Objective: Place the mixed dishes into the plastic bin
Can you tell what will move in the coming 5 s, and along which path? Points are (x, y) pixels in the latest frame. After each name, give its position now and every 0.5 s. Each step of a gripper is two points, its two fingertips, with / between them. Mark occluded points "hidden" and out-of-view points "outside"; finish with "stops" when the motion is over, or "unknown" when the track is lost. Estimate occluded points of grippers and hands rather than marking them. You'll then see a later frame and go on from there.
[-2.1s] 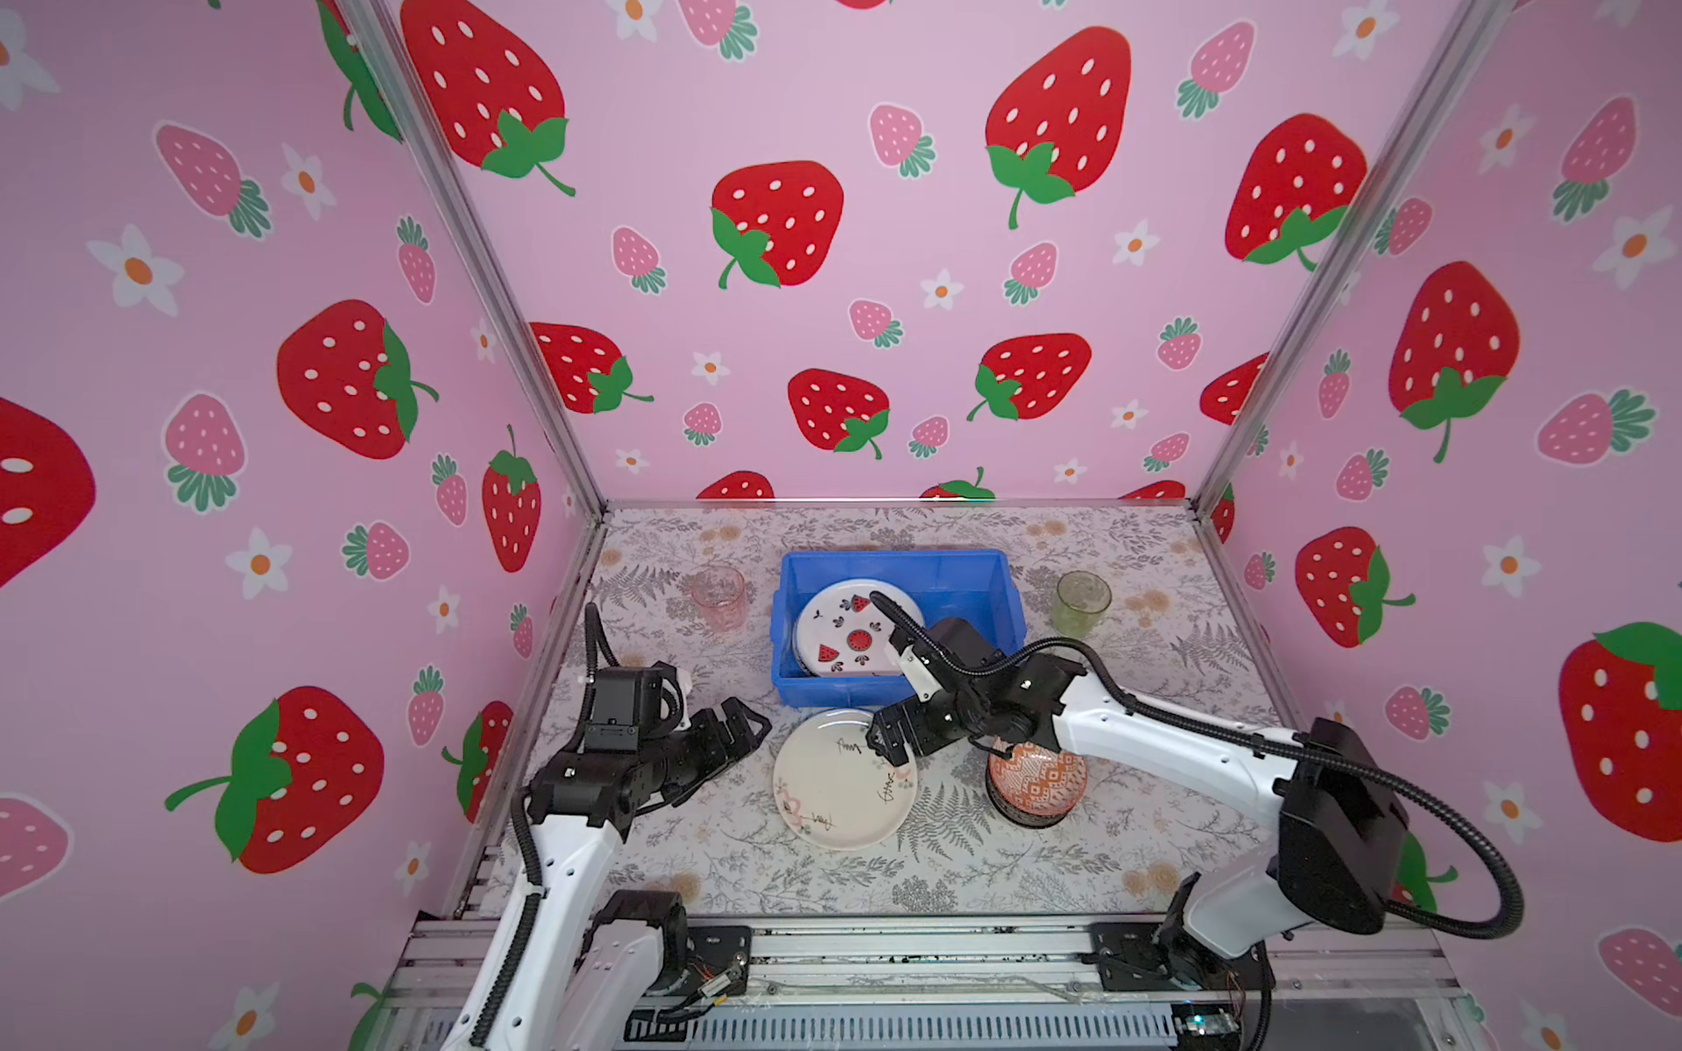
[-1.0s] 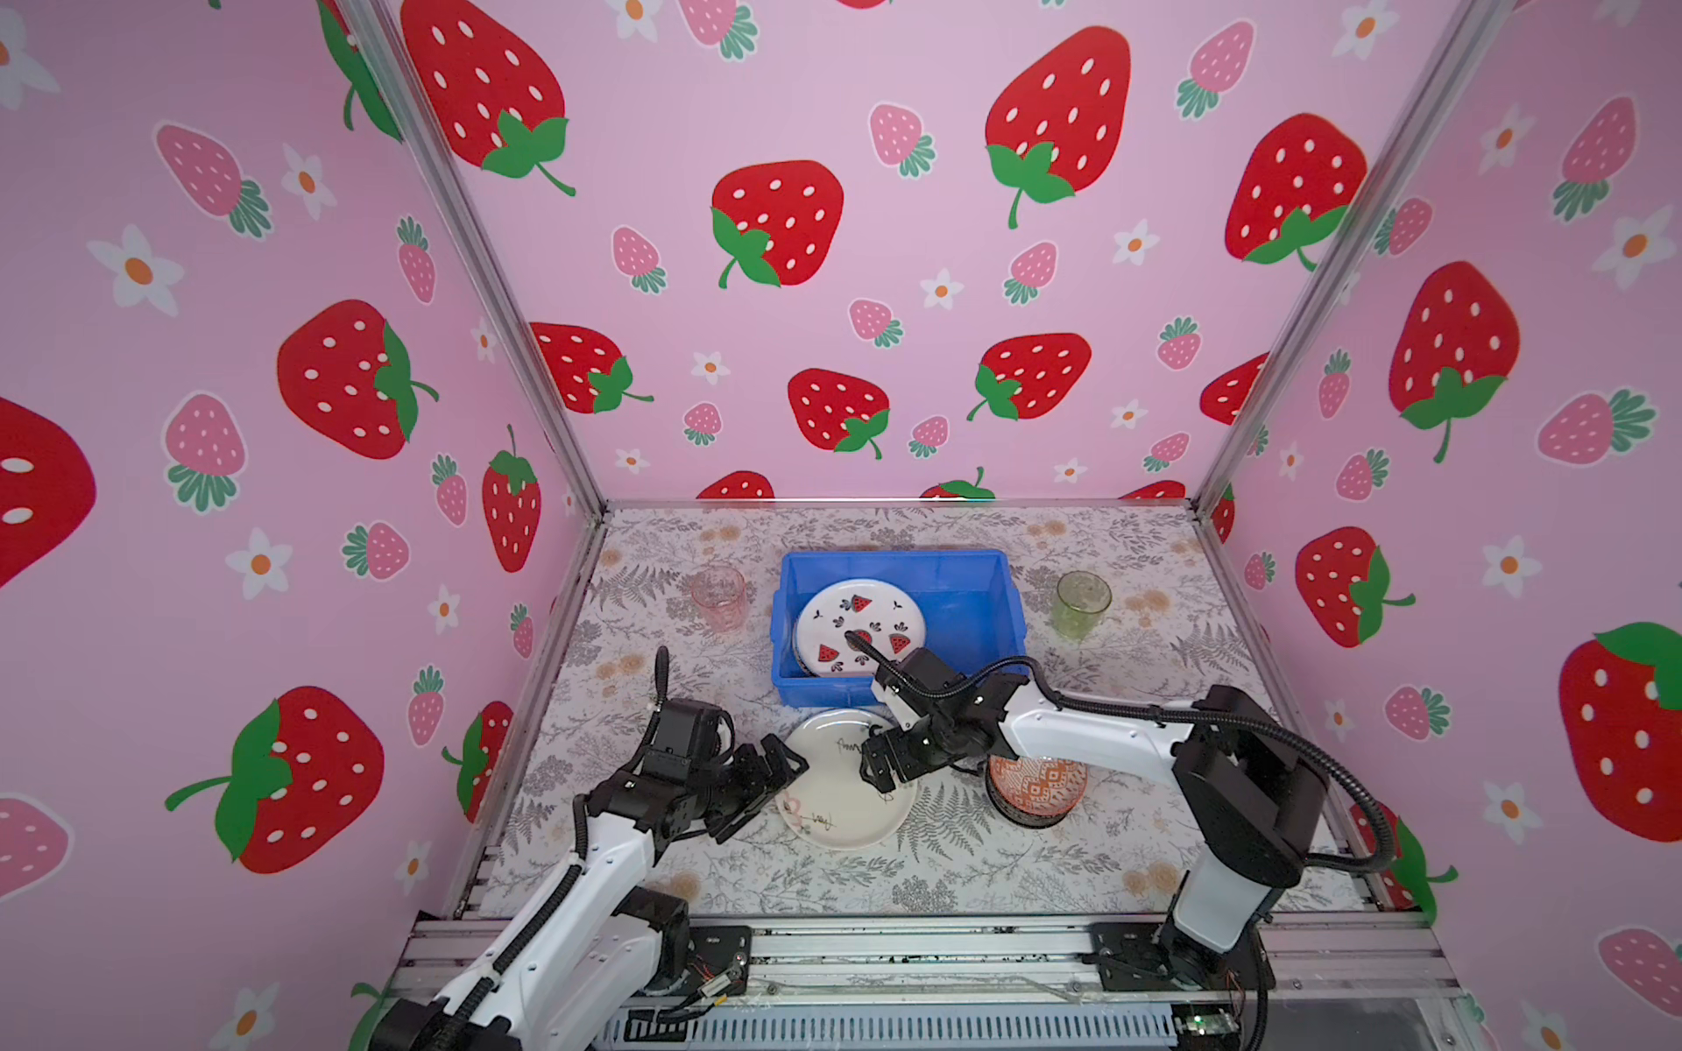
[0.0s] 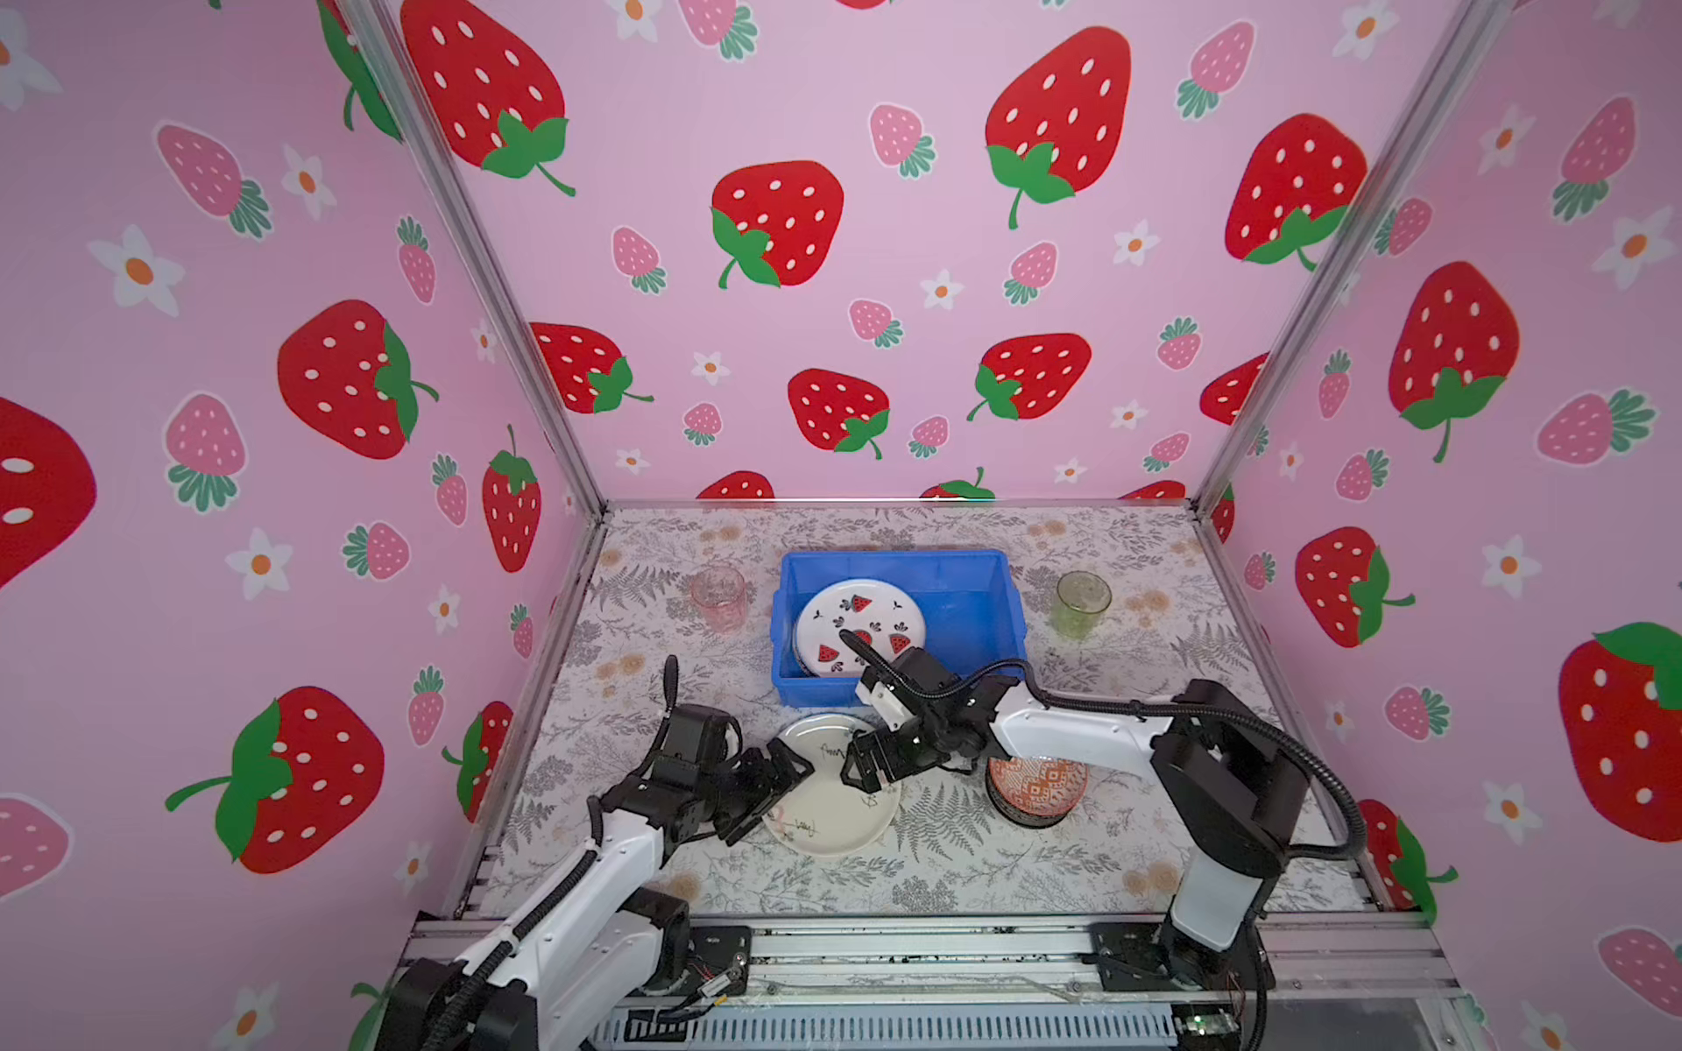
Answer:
cream plate with dark floral motif: (831, 783) (832, 781) (833, 777) (833, 772) (838, 759) (857, 754) (879, 727) (886, 720) (883, 715) (883, 699) (883, 654)
robot's left gripper: (769, 806)/(809, 766) (776, 801)/(798, 777) (779, 795)/(792, 781) (785, 789)/(787, 786) (787, 776)/(789, 773) (800, 763)/(803, 760) (819, 728)/(821, 726) (824, 723)/(826, 721) (822, 719)/(827, 716) (806, 724)/(836, 705) (748, 681)/(788, 663)
robot's right gripper: (842, 780)/(893, 765) (845, 783)/(895, 769) (846, 784)/(897, 771) (846, 784)/(897, 771) (854, 765)/(904, 752) (907, 704)/(952, 702) (930, 715)/(962, 718) (928, 710)/(940, 712) (931, 704)/(934, 705) (932, 683)/(934, 684) (937, 631)/(940, 633)

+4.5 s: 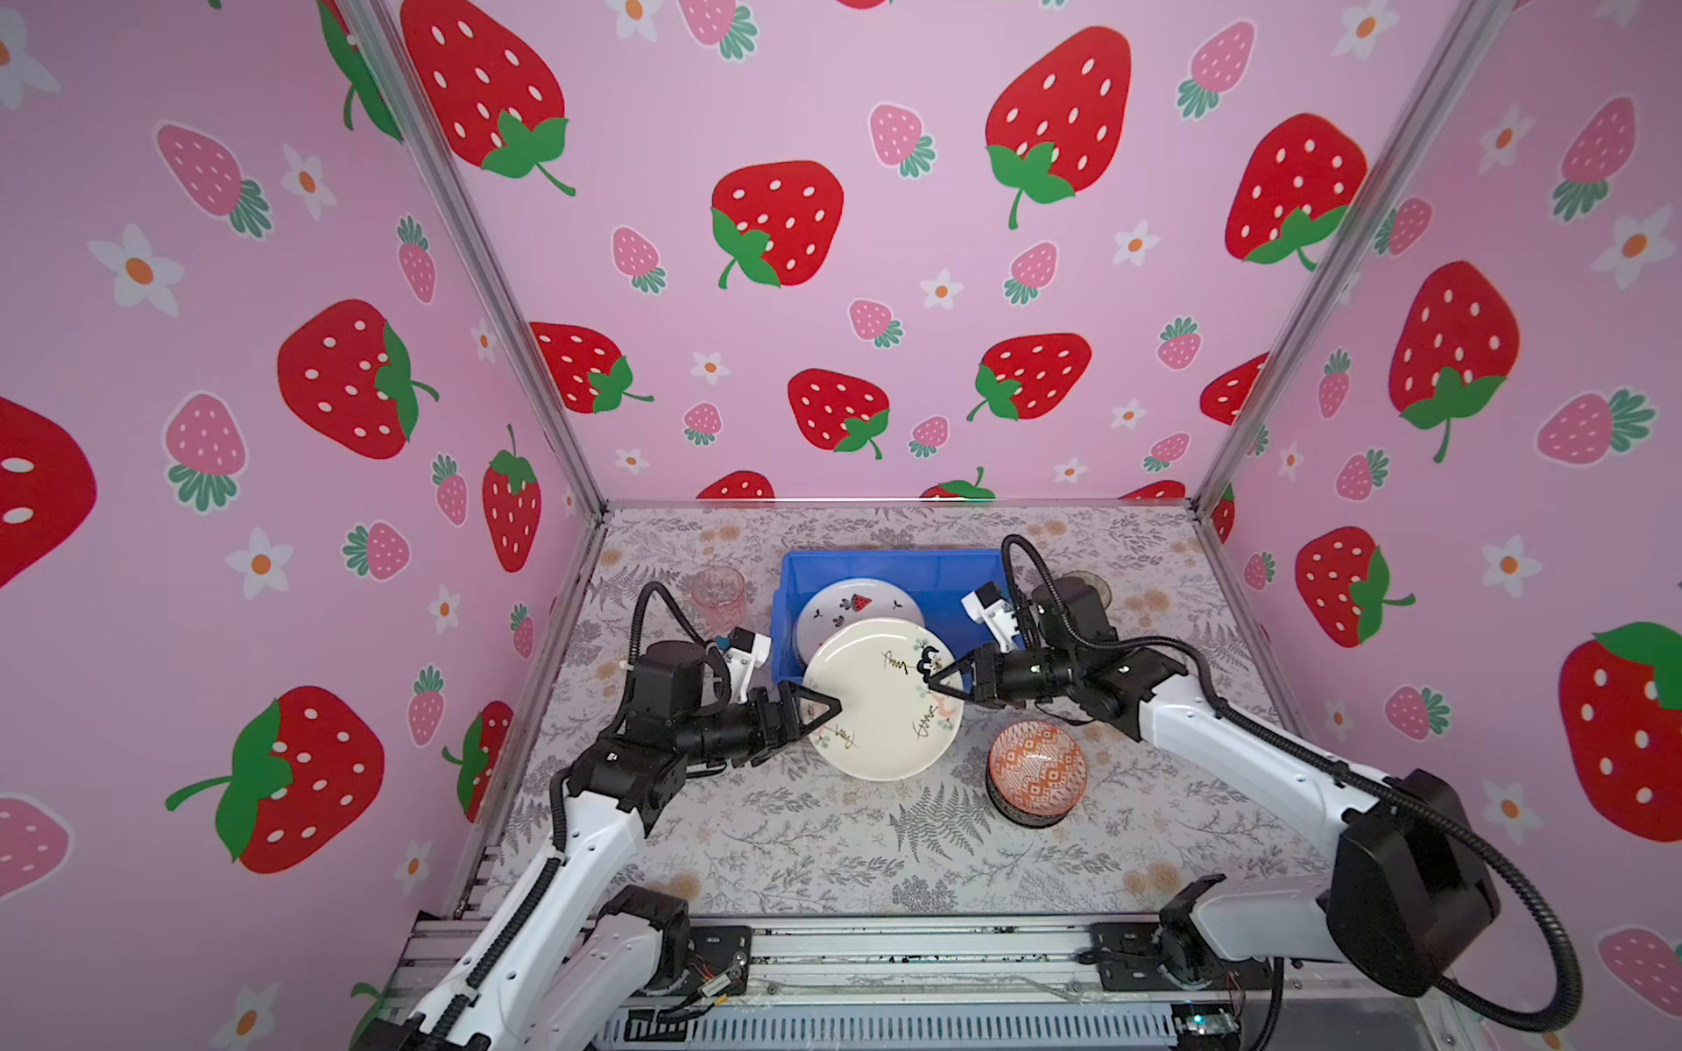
cream plate with dark floral motif: (883, 699) (883, 654) (882, 617) (877, 615) (867, 615) (860, 617) stops
robot's left gripper: (806, 724)/(836, 705) (748, 681)/(788, 663) (748, 688)/(788, 668) (745, 684)/(785, 662) (743, 684)/(783, 661) (743, 684)/(782, 661) (743, 686)/(783, 662) (742, 688)/(782, 664) (738, 697)/(779, 671) stops
robot's right gripper: (932, 683)/(934, 684) (937, 631)/(940, 633) (927, 608)/(930, 610) (919, 610)/(921, 612) (906, 611)/(908, 613) (893, 616)/(896, 618) (890, 608)/(904, 617) (900, 600)/(920, 608) (902, 592)/(925, 598) (917, 590)/(946, 594) (933, 612)/(987, 614)

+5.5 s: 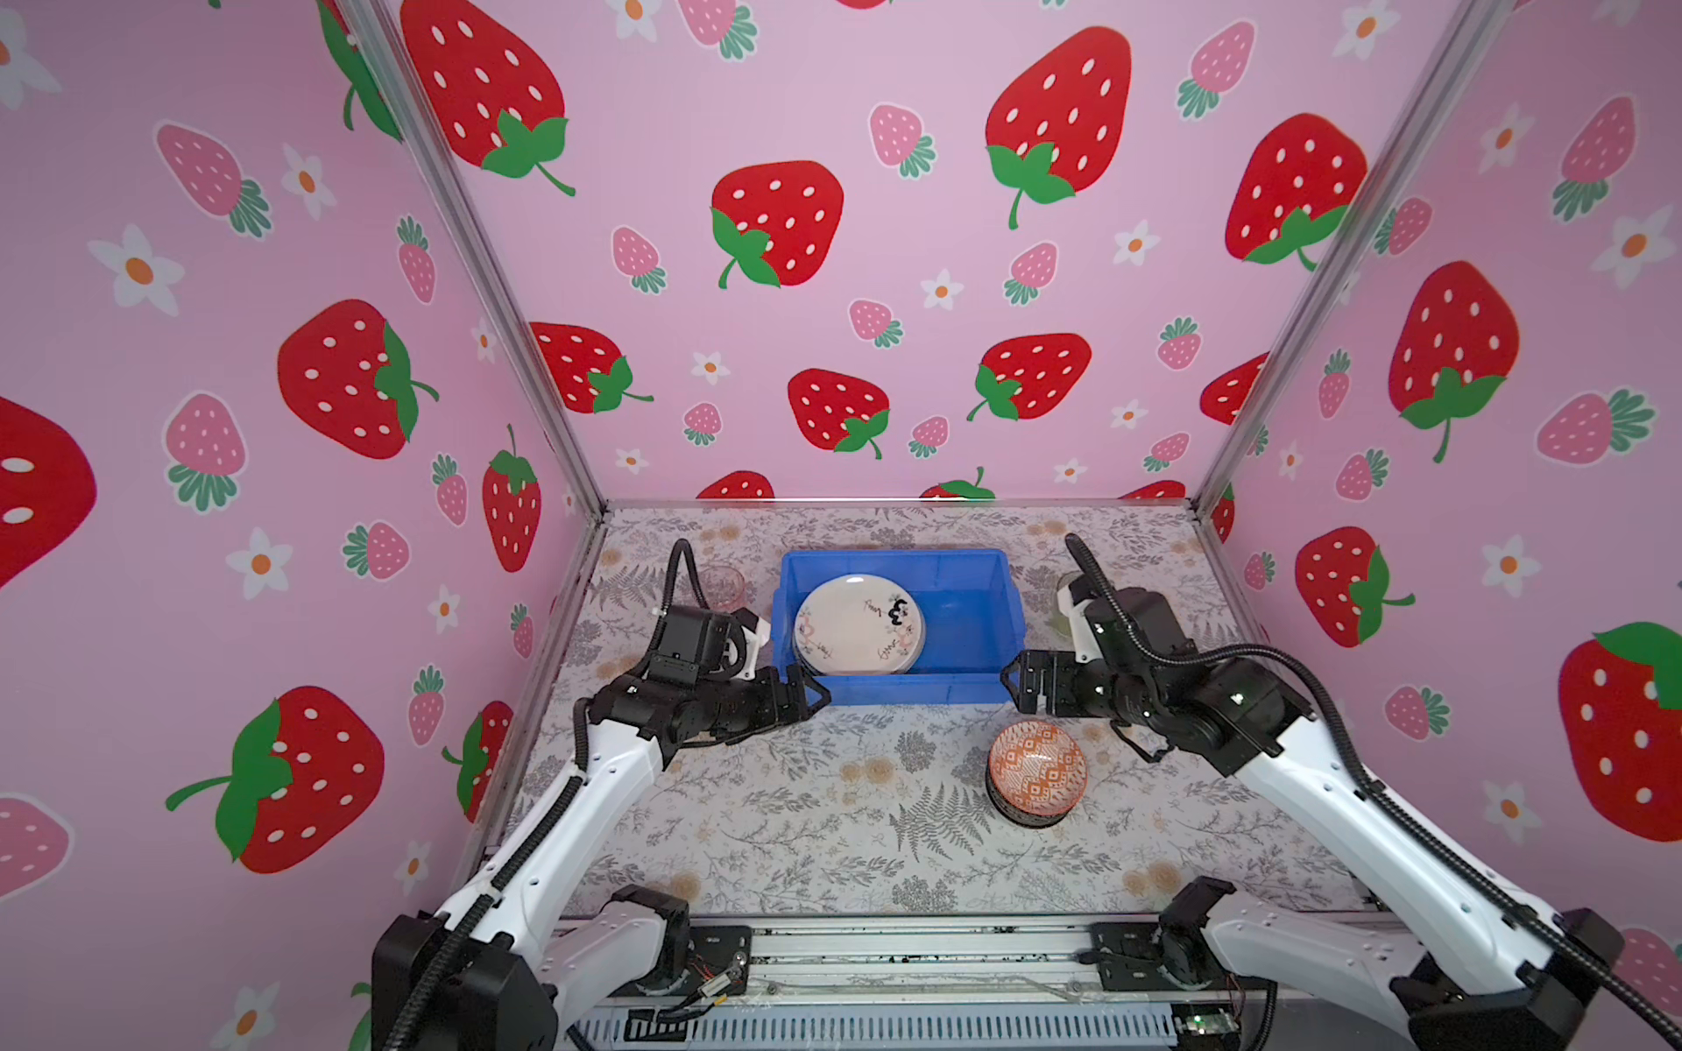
robot's left gripper: (780, 712)/(828, 695) (831, 697)/(882, 688) (857, 697)/(908, 692) (863, 697)/(914, 693) (863, 697)/(914, 692) (866, 699)/(918, 696) (897, 723)/(951, 728) (958, 737)/(1013, 753) (973, 736)/(1015, 748) (982, 741)/(1007, 749) (988, 742)/(1003, 747)
robot's right gripper: (1006, 675)/(1070, 682) (1056, 739)/(1116, 752) (1067, 777)/(1103, 786) (1065, 775)/(1087, 780) (1068, 776)/(1082, 779) (1077, 775)/(1080, 776) (1081, 769)/(1084, 769) (1081, 757)/(1084, 758) stops

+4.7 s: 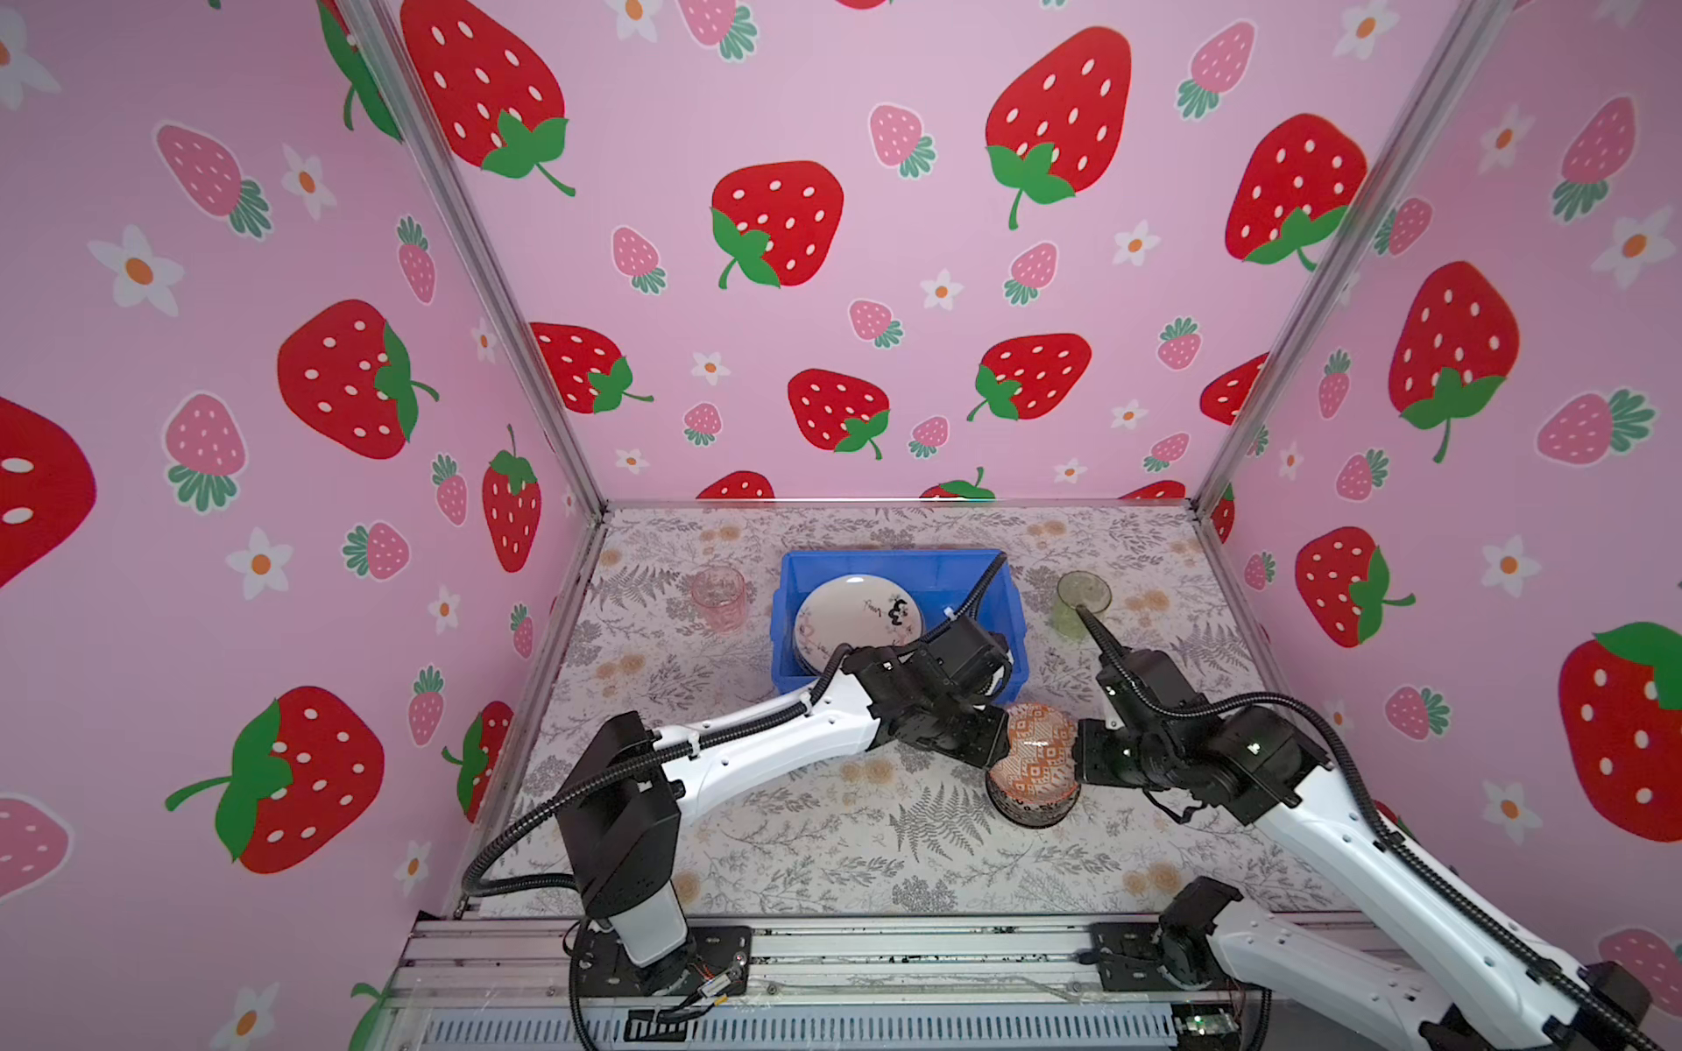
orange patterned bowl: (1035, 754) (1032, 754) (1029, 754) (1028, 756) (1017, 746) (985, 681) (976, 635) (975, 628) (973, 636) stops
robot's left gripper: (985, 741)/(1006, 748) (988, 742)/(997, 745) (986, 737)/(991, 738) (985, 742)/(989, 743) (978, 733)/(981, 734) (941, 671)/(944, 672) (936, 625)/(939, 625) (937, 622)/(940, 622) (936, 634)/(939, 634) stops
robot's right gripper: (1077, 753)/(1080, 753) (1076, 753)/(1079, 754) (1071, 756)/(1074, 756) (1058, 741)/(1074, 744) (1053, 720)/(1096, 730) (1050, 717)/(1114, 732) (1053, 728)/(1117, 744) (1059, 737)/(1119, 752) (1057, 747)/(1108, 756) (1047, 740)/(1094, 747) (1044, 741)/(1084, 745)

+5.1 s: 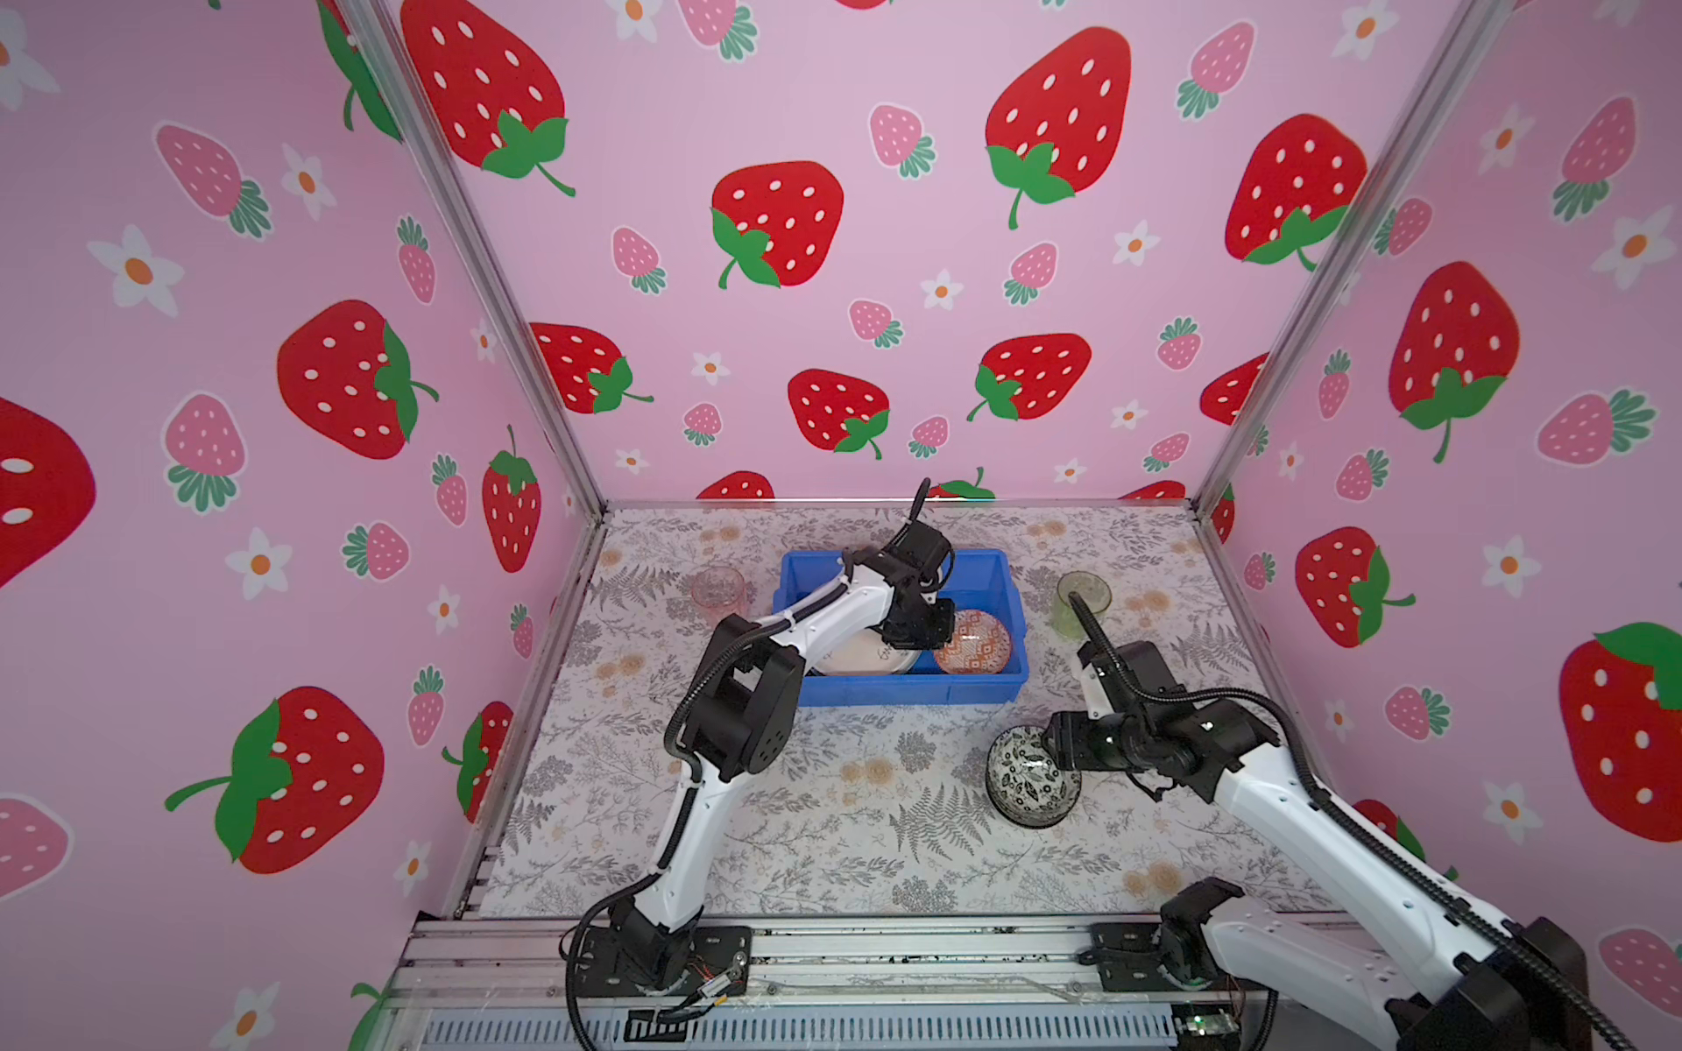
robot's left gripper: (935, 642)/(942, 642) (934, 641)/(957, 639) (936, 616)/(973, 614) (929, 624)/(971, 623) (934, 705)/(979, 707) (957, 737)/(1002, 742) (976, 764)/(1010, 771) (986, 765)/(1004, 770) stops

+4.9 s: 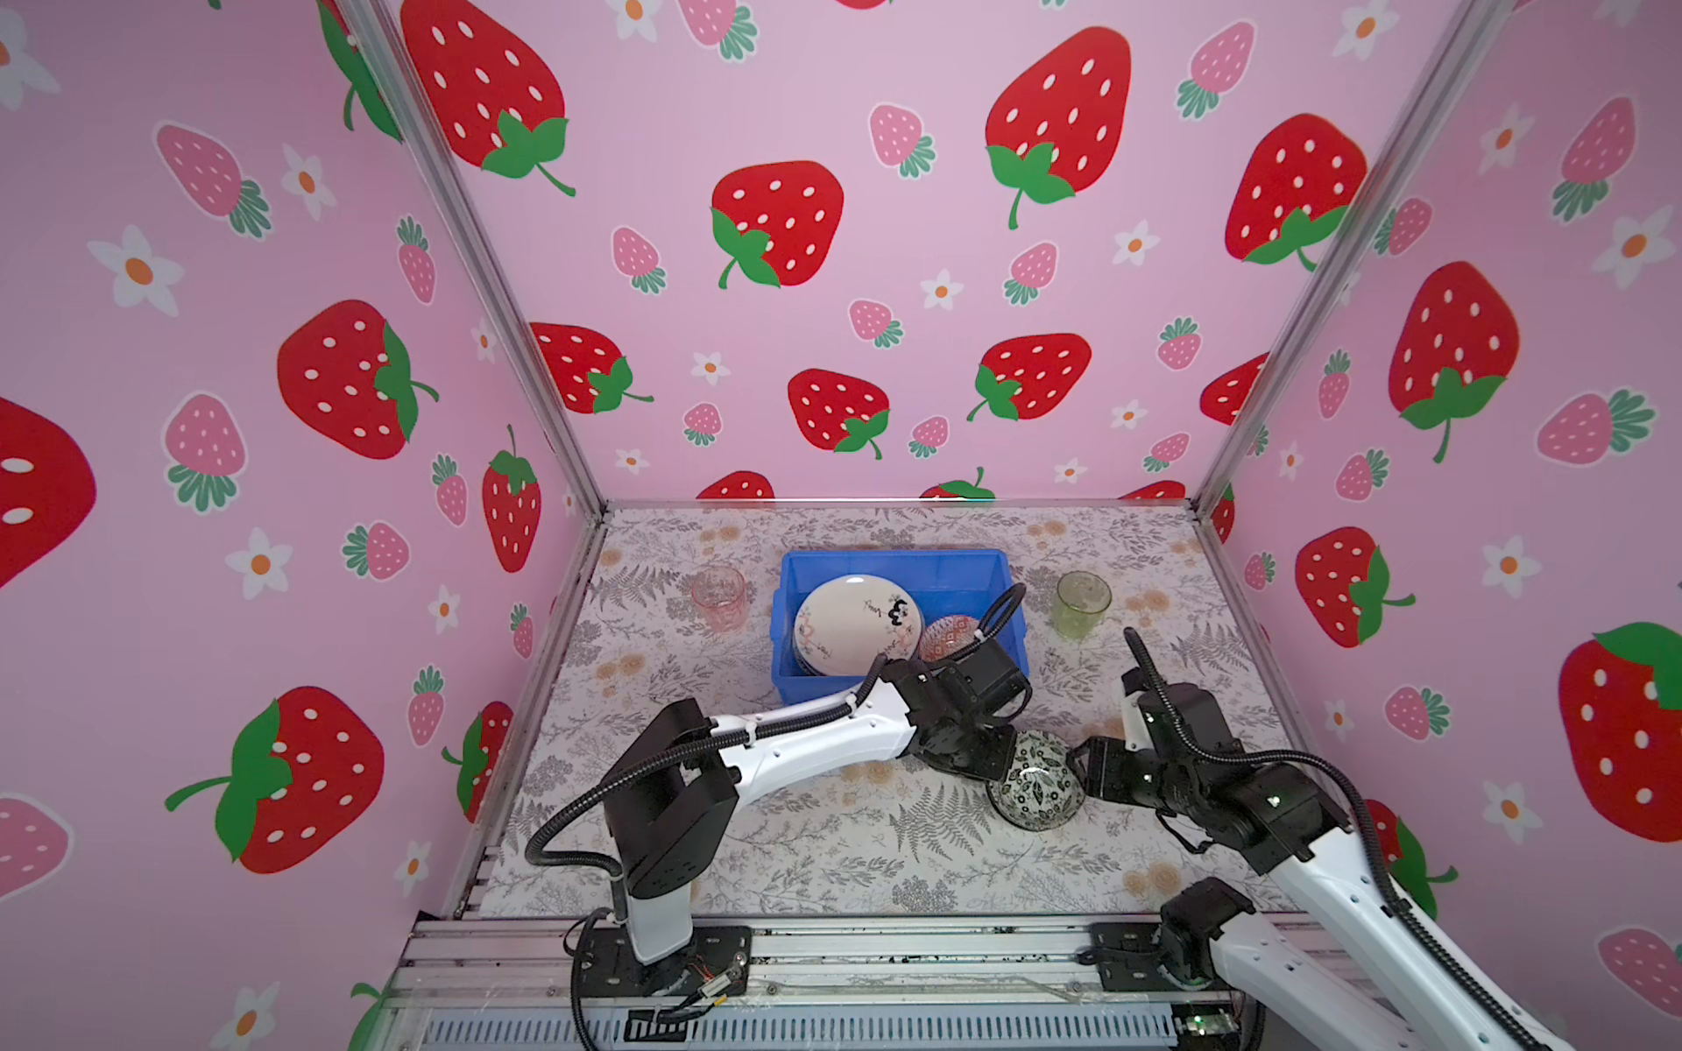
black and white patterned bowl: (1038, 778) (1040, 772) (1041, 766) (1041, 762) (1041, 761) (1041, 756) (1028, 714) (988, 654) (965, 632) stops
robot's left gripper: (994, 766)/(997, 766) (1000, 764)/(1003, 765) (1002, 753)/(1006, 753) (1002, 752)/(1005, 753) (1001, 751)/(1004, 751) (1001, 746)/(1007, 746) (936, 674)/(989, 669) (786, 601)/(843, 588) (734, 618)/(786, 595) stops
robot's right gripper: (1069, 758)/(1099, 766) (1070, 741)/(1100, 747) (1071, 746)/(1097, 752) (1070, 749)/(1091, 753) (1075, 753)/(1083, 754) (1079, 757)/(1084, 758) (1067, 718)/(1071, 719) (1021, 648)/(1024, 648) (989, 636)/(993, 637) stops

